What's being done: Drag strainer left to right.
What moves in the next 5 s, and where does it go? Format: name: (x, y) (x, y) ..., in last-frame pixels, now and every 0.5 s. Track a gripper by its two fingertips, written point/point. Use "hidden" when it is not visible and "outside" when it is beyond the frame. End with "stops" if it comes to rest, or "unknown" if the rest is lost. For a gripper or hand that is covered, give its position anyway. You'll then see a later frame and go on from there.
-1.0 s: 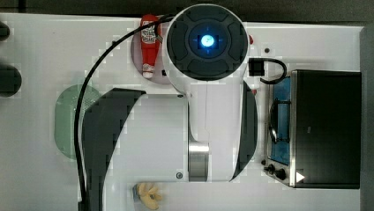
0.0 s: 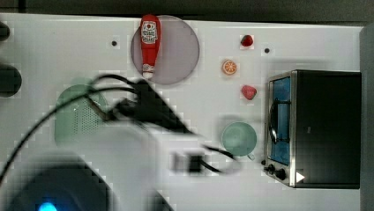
green oval strainer: (82, 122) (82, 122) (82, 122) (83, 122) (90, 122) (105, 123) (134, 121) (168, 122) (195, 125) (201, 126) (207, 127)
gripper: (166, 149)/(136, 115) (94, 149)/(79, 121) (76, 149)/(70, 124) (96, 141)/(95, 117) (107, 135)/(108, 112) (123, 141)/(124, 118) (151, 134)/(154, 111) (183, 137)/(185, 114) (209, 139)/(212, 116) (222, 141)/(222, 117) (215, 139)/(208, 113)

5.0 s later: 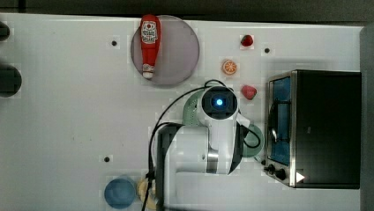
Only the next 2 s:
gripper: (215, 138)/(207, 112) (229, 130)/(205, 99) (241, 144)/(210, 110) (248, 148)/(219, 115) (241, 145)/(211, 114)

